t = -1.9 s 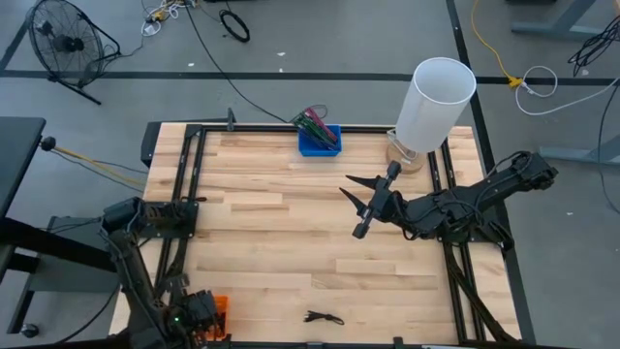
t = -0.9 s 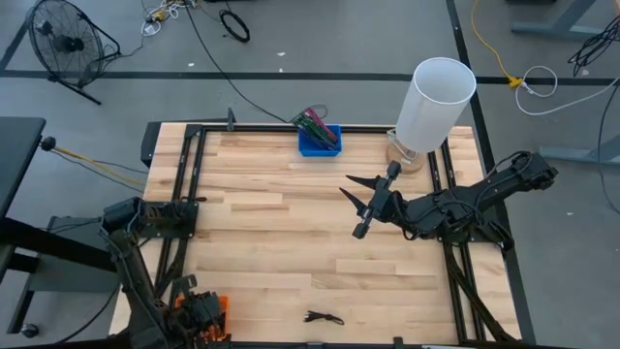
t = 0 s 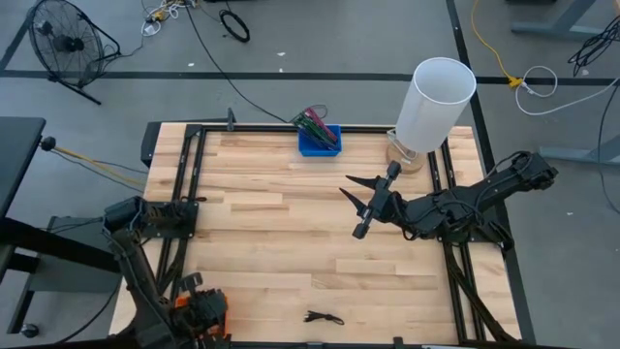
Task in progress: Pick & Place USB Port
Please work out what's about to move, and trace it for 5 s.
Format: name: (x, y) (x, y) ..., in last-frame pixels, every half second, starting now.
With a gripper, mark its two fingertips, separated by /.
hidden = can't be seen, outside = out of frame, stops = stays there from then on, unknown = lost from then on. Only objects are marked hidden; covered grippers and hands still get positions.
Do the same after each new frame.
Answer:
robot's left gripper: (216, 300)/(218, 308) (213, 292)/(215, 300) (260, 285)/(261, 294) (280, 249)/(282, 257) (283, 242)/(285, 250) (283, 243)/(284, 251) (282, 244)/(284, 252) (282, 244)/(284, 252) (284, 244)/(286, 252) (306, 235)/(307, 243) (325, 214)/(329, 224)
robot's right gripper: (340, 189)/(346, 177) (340, 190)/(346, 179) (334, 217)/(337, 205) (338, 280)/(338, 269) (336, 306)/(335, 296) (337, 319)/(336, 309) (335, 326)/(333, 314) (335, 319)/(334, 318) (331, 281)/(331, 281) (327, 198)/(327, 198) (344, 203)/(344, 203)

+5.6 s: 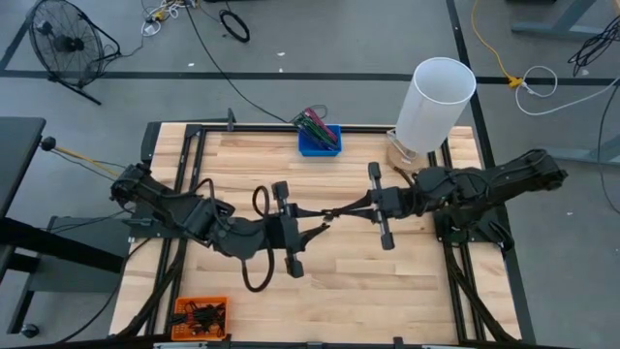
black bundled USB cable: (334, 213) (323, 218) (312, 223) hidden hidden hidden hidden hidden hidden hidden (209, 318)
robot's left gripper: (326, 212)/(329, 223) (329, 211)/(331, 221) (325, 215)/(325, 216) (274, 263)/(274, 263) (216, 300)/(216, 301) (201, 316)/(201, 317) (196, 319)/(196, 320) (200, 315)/(201, 319) (236, 291)/(236, 295) (276, 225)/(278, 228) (298, 231)/(299, 234)
robot's right gripper: (340, 212)/(340, 212) (333, 216)/(333, 216) (334, 218)/(333, 215) (339, 224)/(337, 213) (337, 213)/(337, 203) (337, 211)/(336, 202) (337, 211)/(336, 202) (337, 211)/(336, 202) (336, 212)/(336, 202) (326, 212)/(326, 202) (305, 226)/(305, 216)

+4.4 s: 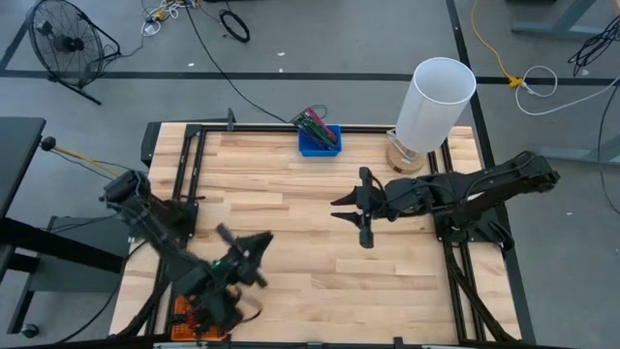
robot's left gripper: (270, 231)/(272, 235) (296, 227)/(297, 231) (305, 234)/(305, 237) (302, 218)/(304, 222) (290, 184)/(292, 187) (285, 175)/(286, 179) (261, 185)/(262, 188) (247, 191)/(248, 194) (237, 175)/(238, 177) (234, 165)/(235, 167) (228, 155)/(229, 156)
robot's right gripper: (331, 214)/(332, 205) (305, 222)/(305, 213) (304, 224)/(304, 215) (330, 211)/(330, 202) (362, 207)/(362, 199) (378, 214)/(378, 207) (393, 199)/(393, 191) (396, 186)/(397, 179) (396, 188)/(397, 181) (396, 189)/(396, 182) (388, 197)/(389, 190)

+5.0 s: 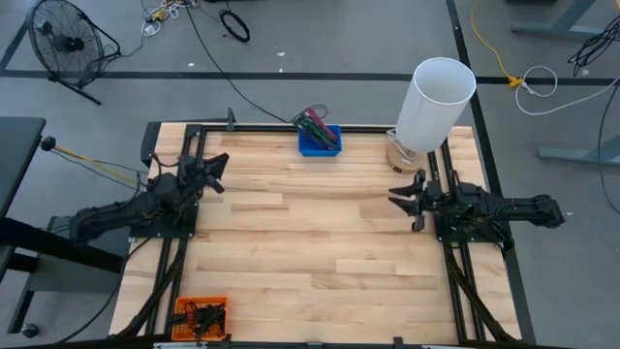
robot's left gripper: (228, 155)/(229, 156) (228, 155)/(230, 157) (232, 161)/(233, 163) (242, 185)/(242, 187) (242, 201)/(242, 204) (243, 207)/(243, 210) (241, 217)/(240, 221) stops

